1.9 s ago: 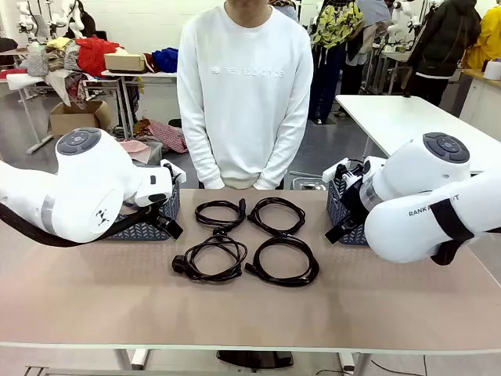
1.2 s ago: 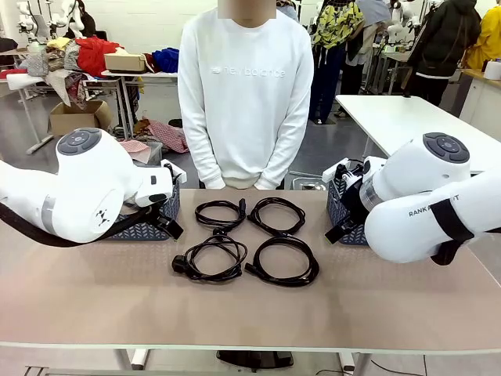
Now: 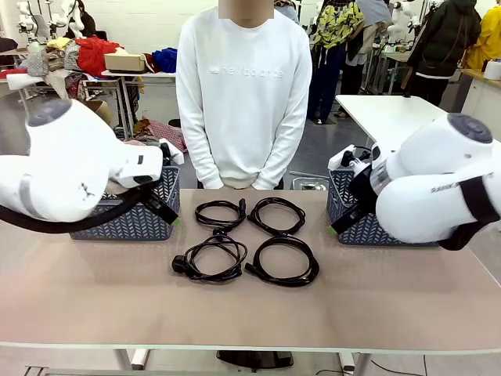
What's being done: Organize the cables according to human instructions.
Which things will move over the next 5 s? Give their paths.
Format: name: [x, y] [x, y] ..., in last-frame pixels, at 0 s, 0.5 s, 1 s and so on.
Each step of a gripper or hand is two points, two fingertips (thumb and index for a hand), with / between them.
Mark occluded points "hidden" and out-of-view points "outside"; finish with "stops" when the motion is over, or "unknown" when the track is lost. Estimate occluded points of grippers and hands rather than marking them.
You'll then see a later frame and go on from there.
hand on the left: outside outside outside outside outside [179, 143]/[175, 154] [171, 148]/[166, 162] [162, 155]/[154, 172] [152, 162]/[142, 181] stops
robot's left gripper: [177, 225]/[156, 205] [152, 209]/[135, 188] [137, 198]/[124, 179] [127, 200]/[114, 181] [128, 199]/[114, 181] [128, 199]/[114, 181] [128, 199]/[114, 181] [128, 199]/[114, 181] [128, 199]/[114, 181] [145, 208]/[138, 185] [169, 227]/[173, 202]
robot's right gripper: [354, 214]/[332, 231] [367, 199]/[350, 217] [387, 186]/[374, 202] stops

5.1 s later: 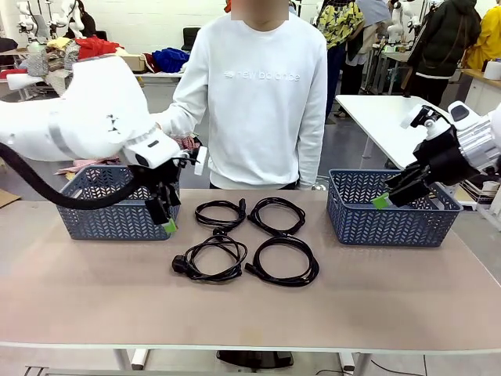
hand on the left: [152, 163]/[142, 182] outside outside outside outside [154, 161]/[145, 180] [154, 161]/[146, 179] [155, 161]/[146, 179] [167, 151]/[160, 166] [187, 135]/[182, 146] outside
robot's left gripper: [172, 231]/[178, 205] [186, 251]/[193, 226] [187, 251]/[193, 226] [191, 256]/[197, 231] [201, 274]/[208, 249] [205, 285]/[212, 260] [202, 292]/[211, 267] [202, 291]/[209, 269] [204, 287]/[207, 276] [206, 281]/[207, 280] [208, 281]/[210, 276]

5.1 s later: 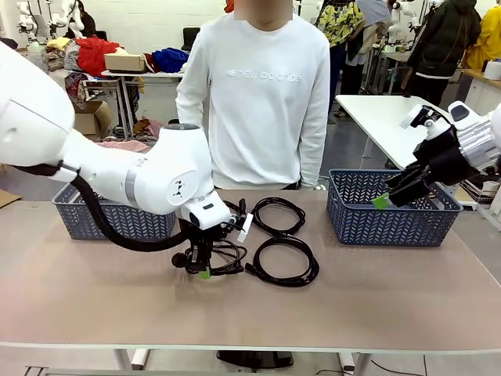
coiled black power cable: [211, 257] [196, 219] [170, 182] [160, 178] [161, 180] [149, 174] [117, 161] [116, 168] [120, 187] [124, 210] [125, 215]
robot's left gripper: [208, 278]/[209, 273] [195, 238]/[196, 233] [170, 196]/[171, 191] [160, 189]/[161, 185] [162, 191]/[163, 187] [151, 180]/[151, 175] [117, 169]/[117, 164] [112, 175]/[113, 171] [125, 183]/[125, 179] [122, 190]/[124, 178] [122, 192]/[127, 173]

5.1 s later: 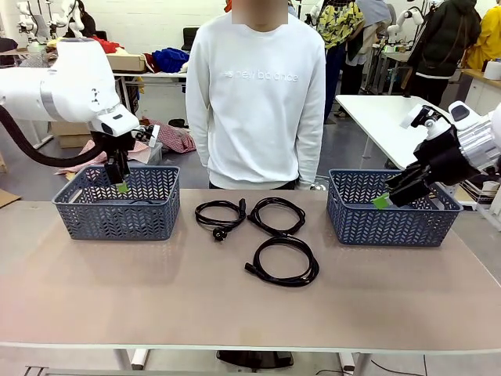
hand on the right: outside outside outside outside outside outside outside [310, 169]/[321, 175] [362, 172]/[378, 186] [357, 169]/[372, 184] [355, 167]/[368, 183]
robot's left gripper: [121, 191]/[126, 172] [119, 190]/[125, 171] [123, 191]/[128, 172] [134, 188]/[138, 169] [168, 198]/[169, 177] [189, 226]/[189, 203] stops

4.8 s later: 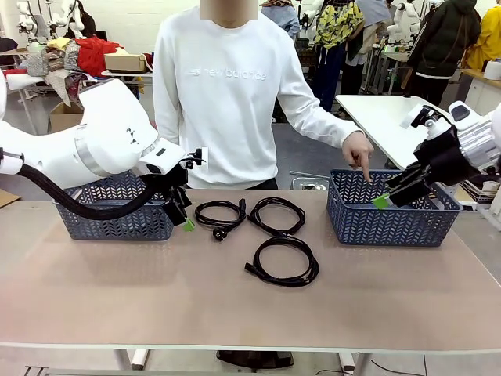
hand on the right: [355, 167]/[369, 182] [355, 167]/[368, 184] [355, 168]/[368, 184] [357, 168]/[370, 184] outside outside outside [366, 167]/[380, 183] [365, 167]/[379, 183] [364, 167]/[378, 183] [360, 165]/[374, 179]
robot's right gripper: [388, 187]/[376, 204] [375, 194]/[364, 213] [349, 213]/[339, 237] [335, 231]/[325, 258] [325, 240]/[315, 266] [325, 239]/[316, 265] [309, 246]/[300, 273] [289, 260]/[283, 288] [282, 264]/[278, 292] [279, 268]/[275, 295] [279, 268]/[276, 295]

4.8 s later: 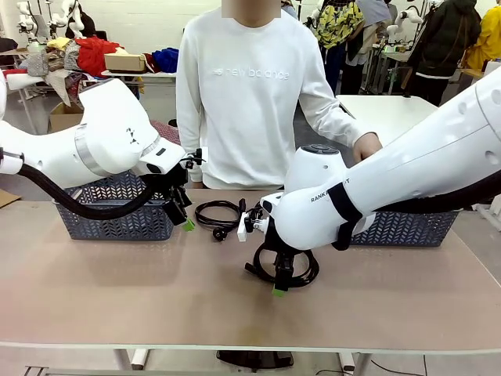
coiled black cable: [284, 262] [284, 262] [284, 262] [279, 259] [284, 255] [306, 221] [337, 188] [368, 173] [378, 172] [382, 183] [380, 219]
hand on the right: [363, 167]/[377, 183] [356, 161]/[369, 173] [349, 156]/[361, 163] outside outside outside outside outside outside outside outside
robot's right gripper: [279, 269]/[276, 296] [278, 273]/[275, 294] [275, 281]/[274, 289] [276, 282]/[275, 286] [281, 281]/[281, 285] [302, 250]/[302, 254] [341, 209]/[342, 212] [375, 193]/[376, 196] [382, 189]/[383, 191] [386, 193]/[387, 196] [385, 187]/[387, 200]

